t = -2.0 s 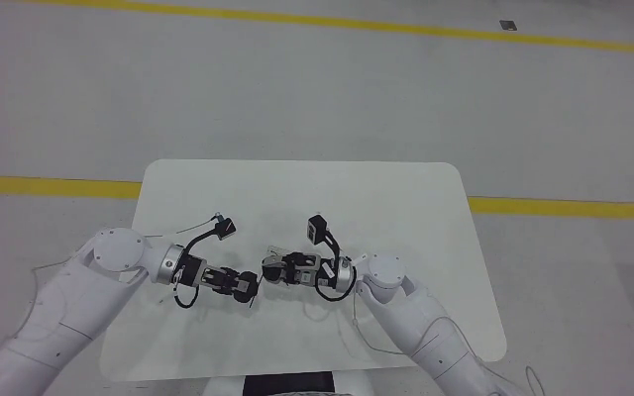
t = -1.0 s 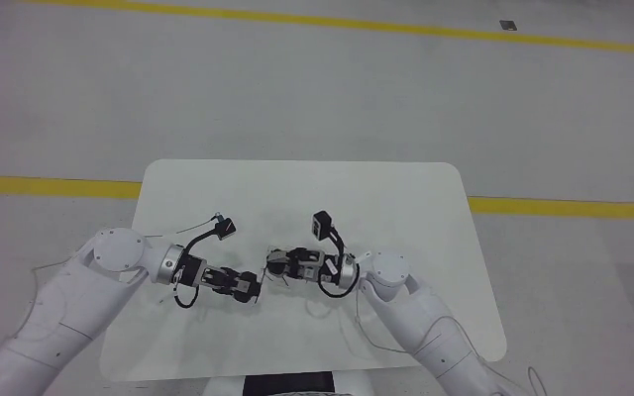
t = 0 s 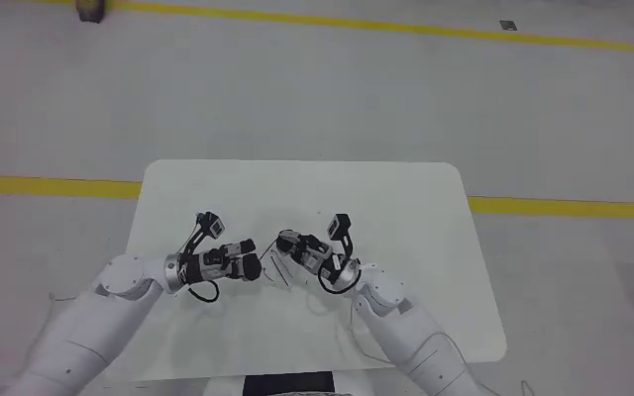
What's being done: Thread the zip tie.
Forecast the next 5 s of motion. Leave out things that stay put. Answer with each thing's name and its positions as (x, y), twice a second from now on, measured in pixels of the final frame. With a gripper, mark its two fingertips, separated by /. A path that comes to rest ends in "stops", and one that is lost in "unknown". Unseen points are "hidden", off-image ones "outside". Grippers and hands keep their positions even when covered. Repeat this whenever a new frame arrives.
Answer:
black zip tie: (267, 250) (266, 245) (264, 239) (262, 238) (259, 239) (256, 241) (255, 243) (254, 244) (253, 246) (250, 256) (245, 265)
robot's left gripper: (259, 267)/(250, 243) (261, 261)/(250, 236) (264, 250)/(248, 223) (266, 250)/(252, 223) (269, 249)/(258, 225) (268, 237)/(268, 237) (271, 242)/(269, 237) (270, 243)/(268, 238) (268, 241)/(268, 241) (260, 250)/(260, 250) (258, 262)/(258, 261)
robot's right gripper: (279, 232)/(278, 233) (284, 224)/(283, 224) (283, 222)/(283, 223) (280, 224)/(280, 225) (277, 229)/(277, 230) (279, 230)/(278, 231) (275, 234)/(275, 235) (274, 234)/(274, 235) (274, 235)/(274, 236) (295, 224)/(287, 251) (292, 234)/(276, 270)

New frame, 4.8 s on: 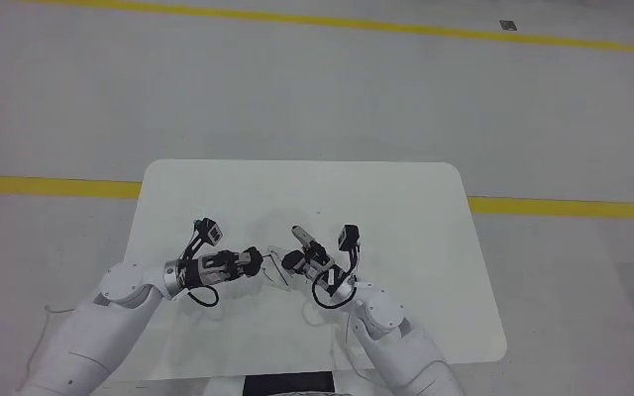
black zip tie: (248, 261) (242, 271) (237, 281) (238, 284) (238, 284) (239, 284) (239, 284) (240, 284) (241, 283) (243, 280) (246, 275)
robot's left gripper: (261, 257)/(261, 257) (245, 275)/(245, 274) (248, 280)/(248, 280) (250, 283)/(250, 283) (250, 283)/(250, 283) (250, 283)/(250, 283) (250, 283)/(250, 283) (250, 283)/(250, 283) (250, 284)/(250, 283) (250, 296)/(243, 266) (251, 297)/(242, 265)
robot's right gripper: (295, 226)/(286, 258) (272, 259)/(262, 299) (270, 260)/(263, 298) (270, 261)/(264, 295) (262, 273)/(259, 290) (257, 279)/(256, 287) (256, 282)/(256, 285) (257, 282)/(257, 283) (258, 282)/(257, 282) (260, 276)/(259, 277) (263, 270)/(263, 271)

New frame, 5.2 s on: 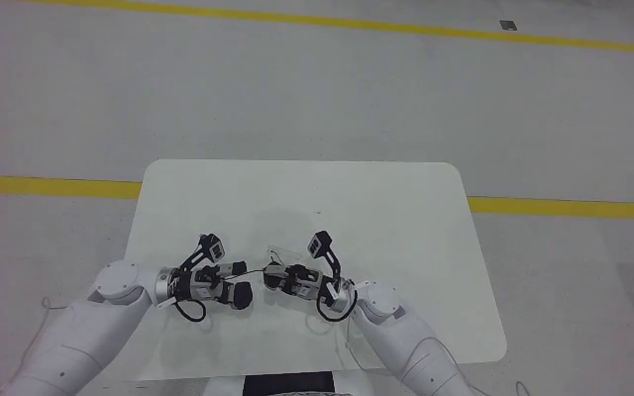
black zip tie: (247, 273) (245, 279) (243, 284) (241, 289) (239, 291) (239, 291) (239, 291) (238, 291) (237, 291) (236, 290) (235, 280)
robot's left gripper: (251, 297)/(242, 265) (252, 299)/(244, 268) (253, 296)/(249, 275) (254, 295)/(251, 277) (254, 294)/(252, 280) (255, 292)/(253, 283) stops
robot's right gripper: (263, 270)/(263, 271) (252, 280)/(252, 280) (257, 282)/(257, 283) (258, 287)/(258, 287) (256, 290)/(256, 290) (256, 288)/(256, 289) (255, 289)/(255, 289) (254, 290)/(254, 291) (253, 292)/(253, 292) (271, 270)/(267, 292) (280, 263)/(275, 294)

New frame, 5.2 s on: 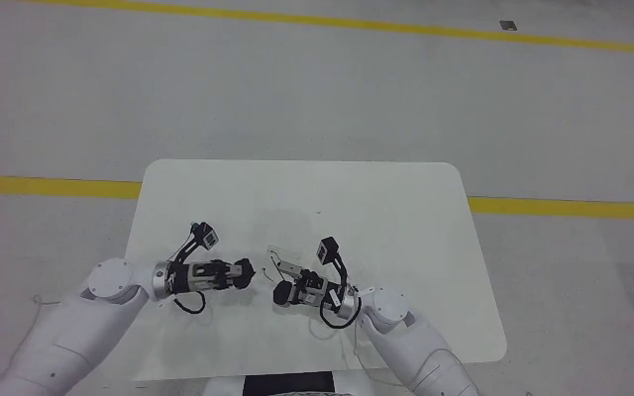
black zip tie: (235, 273) (230, 277) (232, 273) (229, 263) (222, 255) (216, 247) (210, 241) stops
robot's left gripper: (253, 271)/(253, 271) (247, 276)/(247, 276) (251, 273)/(251, 273) (245, 253)/(245, 253) (228, 234)/(227, 234) stops
robot's right gripper: (280, 263)/(275, 294) (280, 263)/(275, 294) (280, 263)/(275, 294) (280, 263)/(275, 294) (274, 263)/(273, 291) (244, 287)/(281, 294) (242, 286)/(287, 279) (246, 292)/(294, 272) (244, 295)/(291, 263) (245, 297)/(290, 262) (248, 289)/(295, 257)

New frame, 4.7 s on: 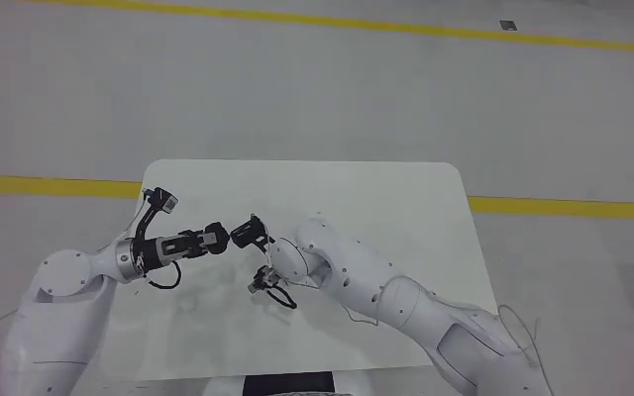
black zip tie: (210, 241) (210, 241) (198, 241) (178, 244) stops
robot's left gripper: (228, 234)/(227, 234) (228, 234)/(228, 234) (215, 234)/(215, 234) (192, 239)/(192, 239) stops
robot's right gripper: (247, 292)/(293, 258) (248, 289)/(295, 257) (248, 289)/(295, 257) (247, 289)/(294, 257) (251, 284)/(295, 253) (273, 272)/(280, 267) (271, 273)/(283, 265) (271, 274)/(284, 266) (277, 273)/(281, 270) (277, 268)/(278, 268) (272, 257)/(272, 256)

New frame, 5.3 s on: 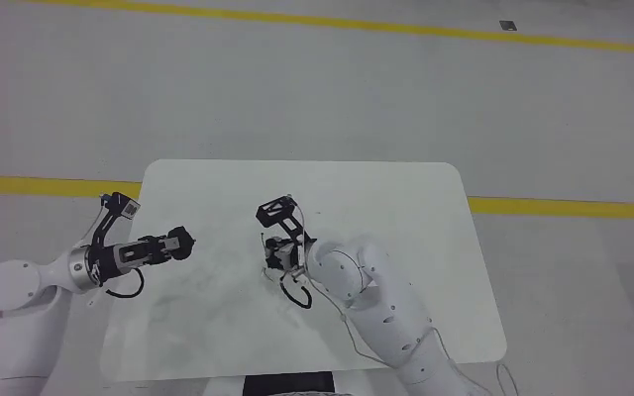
black zip tie: (174, 245) (175, 243) (174, 231) (173, 220) (172, 216) (172, 216) (172, 216) (205, 204) stops
black zip tie: (266, 251) (260, 238) (250, 212) (241, 186) (238, 176) (238, 176) (238, 176) (238, 176) (234, 179) (227, 183) (224, 185)
robot's left gripper: (192, 239)/(192, 239) (193, 236)/(192, 236) (189, 209)/(189, 209) (186, 203)/(186, 203) (188, 204)/(188, 204) (188, 204)/(188, 204) (189, 204)/(189, 204) (221, 194)/(220, 194) stops
robot's right gripper: (266, 251)/(267, 251) (258, 235)/(258, 235) (236, 188)/(237, 188) (241, 173)/(241, 173) (238, 166)/(239, 165) (238, 166)/(239, 165) (238, 166)/(239, 165) (238, 166)/(239, 165) (231, 172)/(232, 171) (228, 175)/(229, 174) (224, 173)/(225, 173)

